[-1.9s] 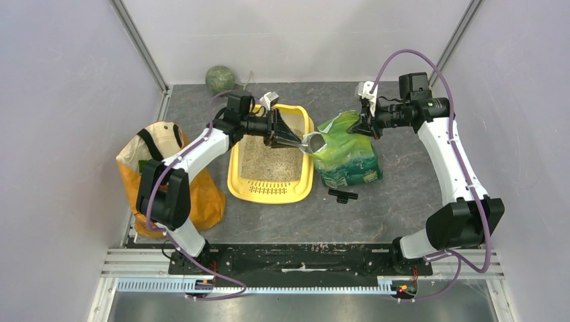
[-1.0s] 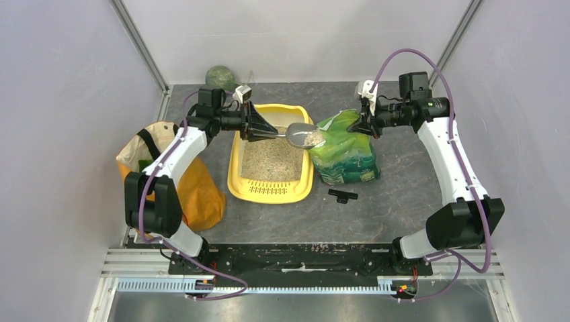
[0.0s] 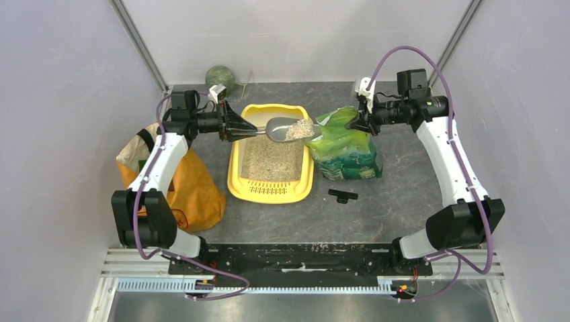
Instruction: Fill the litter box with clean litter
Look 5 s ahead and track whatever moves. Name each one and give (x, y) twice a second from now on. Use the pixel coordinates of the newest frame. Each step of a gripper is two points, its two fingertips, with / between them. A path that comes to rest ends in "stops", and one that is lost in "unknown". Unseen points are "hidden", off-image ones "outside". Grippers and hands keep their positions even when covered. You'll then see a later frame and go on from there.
metal scoop: (288, 130) (268, 124) (254, 139) (258, 151) (255, 145) (263, 117) (289, 122) (303, 133) hidden hidden hidden
robot's left gripper: (255, 132)/(256, 129) (235, 130)/(235, 127) (228, 141)/(230, 138) (242, 150)/(246, 150) (243, 144)/(248, 147) (237, 107)/(241, 109) (263, 116)/(265, 118) (278, 127)/(281, 129) (304, 134)/(308, 135) (319, 145)/(323, 145) (326, 150)/(329, 149)

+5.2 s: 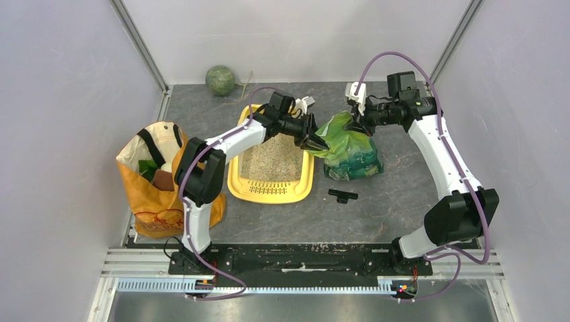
metal scoop: hidden hidden (315, 137) (305, 134) (293, 133) (276, 128) (259, 130) (251, 135) (266, 132) (296, 128) (307, 134)
robot's left gripper: (327, 150)/(329, 148) (311, 138)/(313, 136) (290, 137)/(291, 135) (279, 136)/(280, 133) (264, 135)/(264, 132) (249, 133)/(250, 130) (231, 129)/(233, 127) (242, 143)/(247, 144) (242, 119)/(246, 122) (270, 122)/(273, 124) (290, 127)/(293, 130)

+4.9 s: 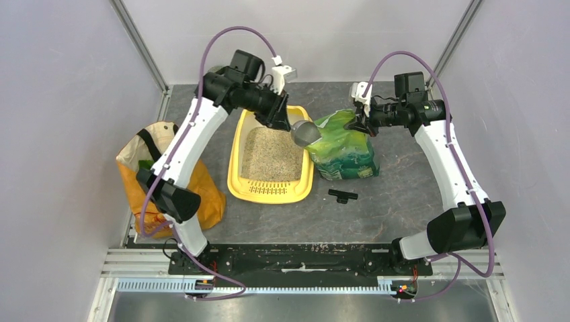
metal scoop: (307, 134) hidden hidden hidden hidden hidden (312, 134) (305, 134) (292, 132) (280, 130) (263, 135)
robot's left gripper: (287, 126)/(290, 129) (307, 139)/(311, 140) (315, 144)/(320, 144) (322, 150)/(327, 149) (330, 153)/(332, 151) (318, 141)/(319, 137) (294, 136)/(295, 133) (277, 134)/(277, 131) (262, 136)/(262, 133) (245, 134)/(245, 131) (229, 136)/(232, 133)

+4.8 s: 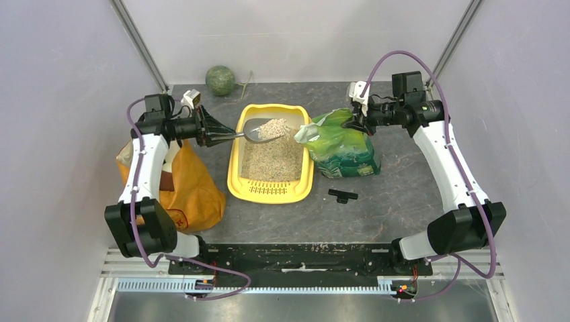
metal scoop: (265, 130) (257, 145) (252, 131) (271, 118) (296, 129) (312, 139) hidden hidden hidden hidden hidden
green litter bag: (341, 145) (341, 145) (341, 145) (341, 145) (343, 145) (343, 145) (344, 146) (346, 149) (350, 154) (348, 152) (345, 150)
robot's left gripper: (234, 136)/(235, 132) (233, 145)/(238, 144) (234, 136)/(238, 138) (245, 116)/(249, 119) (272, 124)/(275, 126) (298, 131)/(302, 132) (314, 143)/(319, 144) (322, 147)/(326, 147) (329, 155)/(332, 154) (329, 153)/(331, 151) (314, 140)/(316, 137)

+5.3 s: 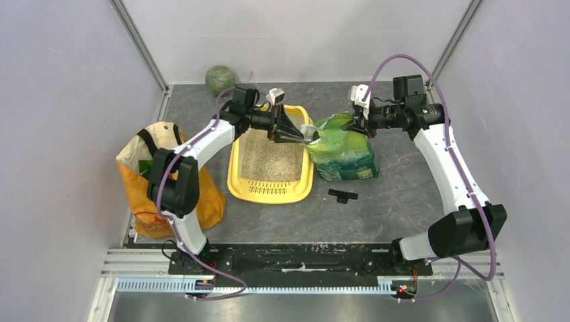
metal scoop: (324, 139) (315, 137) (305, 135) (295, 135) (287, 135) (272, 133) (260, 142) (255, 148) (251, 145) (280, 98) (329, 98)
green litter bag: (343, 148) (343, 148) (342, 148) (342, 148) (342, 148) (341, 148) (340, 147) (341, 146) (345, 145) (369, 139) (383, 144)
robot's left gripper: (302, 140)/(303, 137) (288, 137)/(290, 134) (278, 135)/(279, 132) (265, 137)/(266, 134) (256, 139)/(257, 136) (239, 137)/(239, 133) (231, 143)/(234, 140) (239, 147)/(244, 148) (238, 145)/(242, 148) (262, 106)/(266, 108) (321, 102)/(325, 104)
robot's right gripper: (343, 126)/(343, 126) (342, 126)/(342, 126) (341, 126)/(341, 126) (342, 126)/(342, 126) (342, 126)/(342, 126) (342, 126)/(342, 126) (342, 125)/(342, 125) (343, 125)/(343, 125) (349, 122)/(349, 122) (375, 116)/(375, 116) (395, 122)/(395, 122)

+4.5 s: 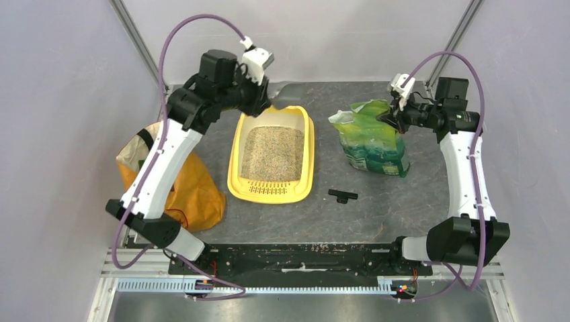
metal scoop: (282, 94) (333, 98) (334, 114) (334, 124) (333, 124) (328, 123) stops
green litter bag: (371, 139) (384, 145) (384, 147) (385, 148) (384, 149) (383, 151) (382, 155) (382, 159) (383, 161) (368, 156) (361, 157)
robot's left gripper: (266, 100)/(271, 103) (322, 103)/(327, 106) (331, 120)/(335, 122) (334, 126)/(342, 128) (334, 114)/(349, 121) (335, 96)/(349, 107) (328, 111)/(332, 128) (352, 120)/(350, 141) (361, 135)/(359, 145) (348, 138)/(348, 138) (341, 139)/(341, 139)
robot's right gripper: (378, 116)/(378, 116) (396, 123)/(396, 123) (397, 128)/(397, 128) (397, 130)/(397, 130) (396, 132)/(396, 132) (393, 132)/(393, 132) (391, 140)/(391, 140) (390, 142)/(390, 142) (390, 142)/(390, 142) (389, 147)/(396, 129) (388, 128)/(401, 110)

